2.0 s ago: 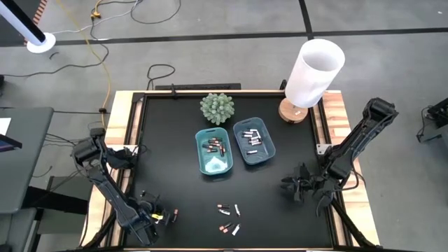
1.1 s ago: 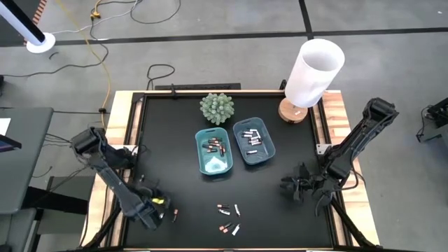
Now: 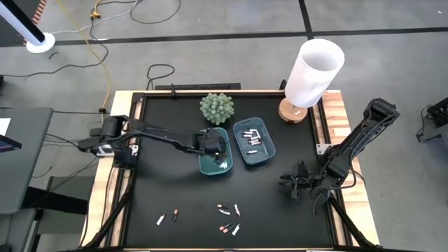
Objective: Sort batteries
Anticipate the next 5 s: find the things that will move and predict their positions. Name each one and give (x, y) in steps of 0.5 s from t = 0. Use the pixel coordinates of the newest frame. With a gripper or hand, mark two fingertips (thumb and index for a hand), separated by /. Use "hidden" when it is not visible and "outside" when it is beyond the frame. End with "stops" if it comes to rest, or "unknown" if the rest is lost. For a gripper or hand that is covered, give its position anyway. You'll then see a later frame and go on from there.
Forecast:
black and copper battery: hidden (224, 162) (222, 158) (221, 154) stops
left gripper: (223, 160)/(225, 157) (222, 164)/(227, 161) (218, 165)/(224, 161) (214, 166)/(220, 161) (201, 182)/(207, 175) (185, 201)/(192, 193) (170, 220)/(176, 211) (163, 223)/(170, 215) (160, 221)/(166, 217) (165, 209)/(169, 206) (201, 185)/(204, 181)
hand on the left: outside outside outside outside outside outside outside outside (432, 105)/(427, 112) (396, 111)/(391, 118) (346, 85)/(345, 94)

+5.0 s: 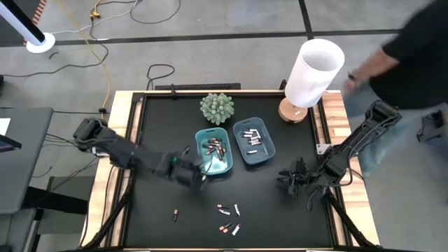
left gripper: (201, 185)/(204, 181) (230, 148)/(234, 145) (251, 149)/(255, 146) (254, 149)/(259, 146) (252, 150)/(259, 145) (241, 167)/(248, 162) (215, 205)/(221, 199) (187, 222)/(195, 217) (176, 223)/(184, 219) (176, 220)/(183, 218) (176, 218)/(181, 217)
hand on the left: (346, 85)/(345, 94) (351, 5)/(347, 10) outside outside outside outside outside outside outside outside outside
hand on the right: outside (430, 58)/(426, 64) (433, 37)/(429, 43) outside outside outside outside outside outside outside outside

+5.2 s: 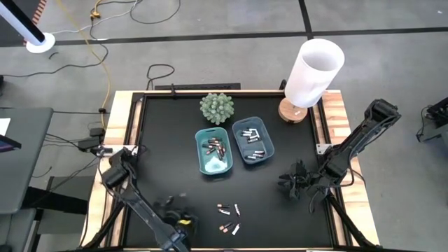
left gripper: (176, 217)/(181, 216) (196, 181)/(200, 179) (211, 153)/(216, 151) (211, 157)/(216, 154) (205, 160)/(213, 155) (187, 167)/(190, 156) (179, 163)/(180, 153) (182, 167)/(182, 158) (184, 169)/(184, 161) stops
right gripper: (279, 177)/(277, 183) (278, 176)/(276, 182) (277, 174)/(276, 181) (276, 172)/(275, 178) (276, 171)/(274, 178) (274, 170)/(272, 176) (270, 165)/(268, 171) (263, 170)/(262, 176) (256, 177)/(256, 183) (243, 191)/(245, 197) (233, 204)/(237, 210)

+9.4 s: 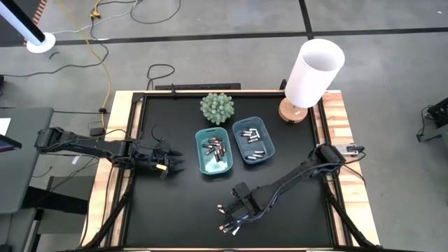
right gripper: (234, 209)/(239, 213) (234, 209)/(239, 212) (235, 209)/(239, 211) (236, 208)/(240, 210) (237, 206)/(242, 208) (241, 152)/(244, 155) (252, 143)/(255, 147) (251, 154)/(254, 161) (247, 170)/(250, 179) (232, 202)/(234, 211) (227, 206)/(227, 215)

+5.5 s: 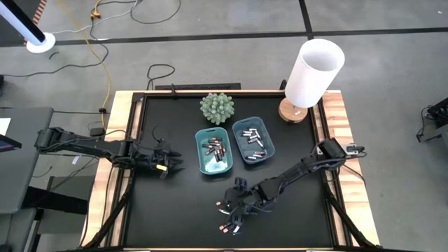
black and copper battery: (222, 203) (214, 195) (205, 186) (197, 180) (190, 173) (184, 168) hidden hidden hidden hidden hidden
left gripper: (184, 169)/(183, 161) (183, 168)/(183, 160) (183, 168)/(183, 160) (183, 168)/(183, 160) (183, 168)/(183, 160) (183, 168)/(183, 160) (180, 167)/(181, 159) (178, 166)/(179, 158) (176, 165)/(178, 157) (174, 166)/(176, 157) (171, 165)/(174, 157)

